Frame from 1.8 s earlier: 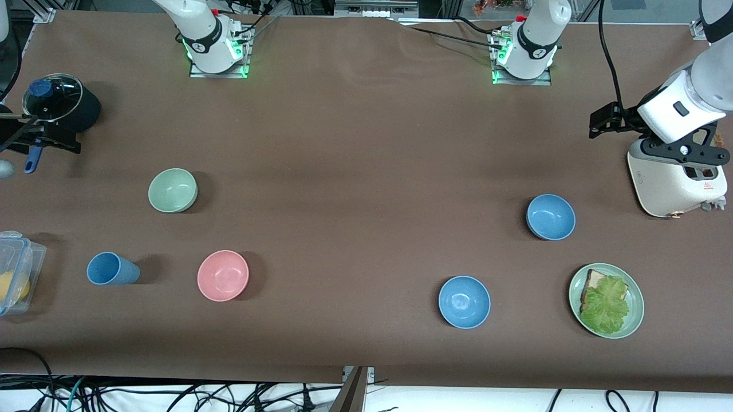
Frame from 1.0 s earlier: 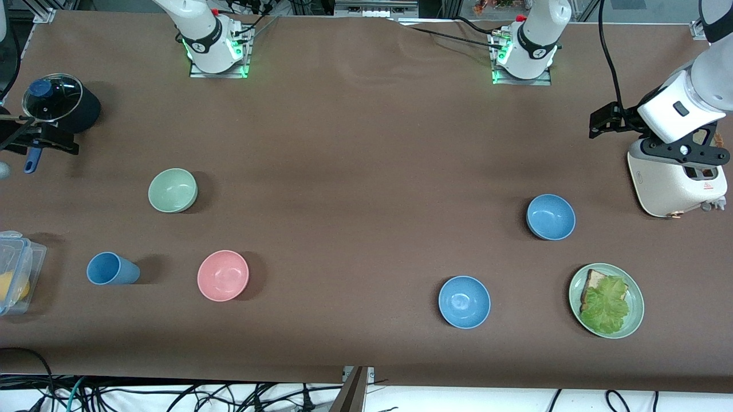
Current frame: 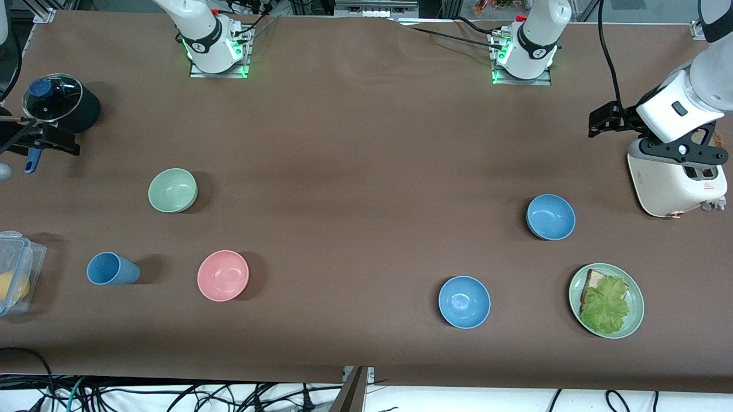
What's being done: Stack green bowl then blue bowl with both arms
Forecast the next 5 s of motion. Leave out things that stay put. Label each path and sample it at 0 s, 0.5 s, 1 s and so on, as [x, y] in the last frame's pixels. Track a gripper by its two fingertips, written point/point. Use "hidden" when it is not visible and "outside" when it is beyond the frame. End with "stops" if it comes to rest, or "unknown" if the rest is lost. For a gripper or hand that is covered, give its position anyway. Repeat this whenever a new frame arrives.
robot's right gripper: [29, 150]/[76, 151] [29, 150]/[76, 151] [29, 150]/[76, 151] [29, 150]/[76, 151] [29, 151]/[76, 151] [39, 156]/[85, 156] [67, 177]/[107, 177] [95, 197]/[128, 199] [121, 199]/[151, 201] [138, 193]/[166, 195] [146, 189]/[174, 190]

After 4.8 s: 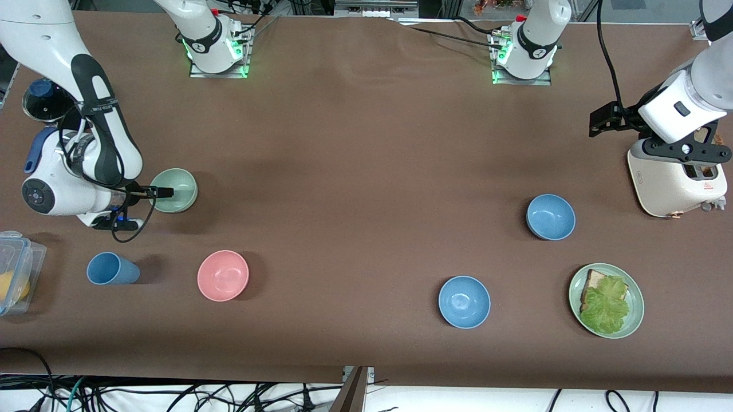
green bowl: [173, 190] [174, 189] [176, 189] [189, 194] [211, 201] [299, 196] [369, 187] [394, 176] [400, 174] stops
robot's left gripper: [592, 132]/[638, 137] [592, 132]/[638, 137] [592, 132]/[638, 137] [592, 132]/[638, 137] [592, 132]/[638, 137] [594, 132]/[639, 137] [594, 132]/[639, 137] [594, 132]/[639, 137] [595, 132]/[640, 137] [606, 140]/[651, 144] [610, 171]/[652, 172]
robot's right gripper: [143, 191]/[171, 192] [147, 187]/[173, 187] [159, 187]/[163, 187] [159, 193]/[161, 193] [195, 199]/[197, 199] [283, 191]/[286, 191] [354, 181]/[356, 181] [375, 169]/[377, 169] [381, 168]/[383, 169] [370, 171]/[390, 177] [309, 188]/[341, 193]

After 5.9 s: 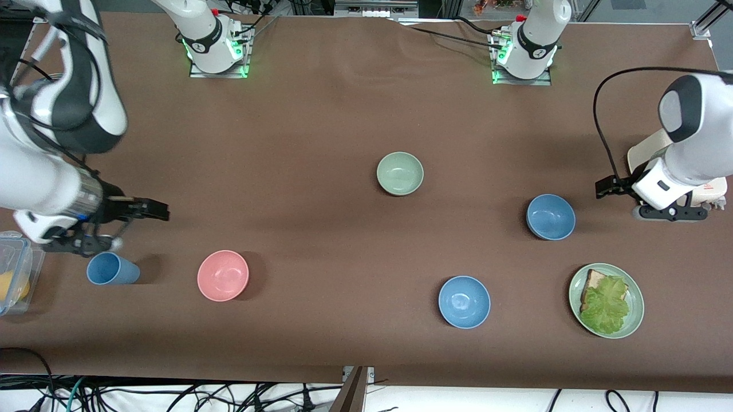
blue bowl: [551, 217] [551, 217] [551, 217] [546, 215] [509, 201] [463, 185] [418, 170] [404, 167] stops
robot's left gripper: [598, 195]/[634, 196] [567, 206]/[599, 208] [559, 214]/[584, 215] [563, 218]/[566, 218] [555, 205]/[557, 205] [477, 181]/[478, 182] [432, 174]/[434, 175] [421, 173]/[422, 173] [418, 174]/[425, 176] [412, 174]/[437, 181] [463, 185]/[492, 189]
robot's right gripper: [127, 217]/[165, 217] [57, 189]/[98, 193] [16, 168]/[63, 174] stops

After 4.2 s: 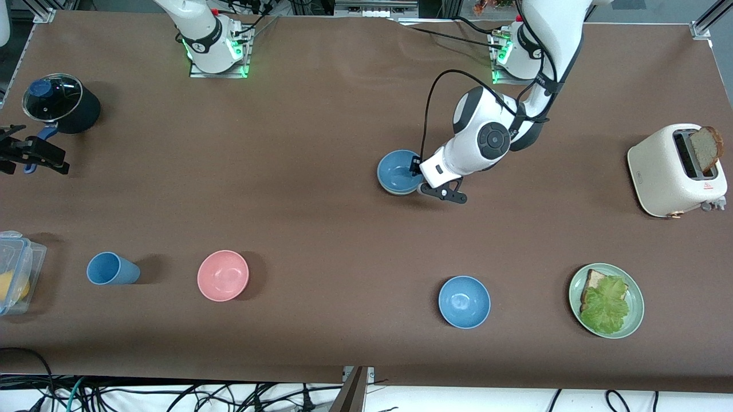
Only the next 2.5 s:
robot's left gripper: [414, 172]/[429, 177] [432, 181]/[461, 187] [516, 185]/[547, 189] [601, 147]/[642, 152] [589, 143]/[632, 146] [594, 157]/[638, 159]

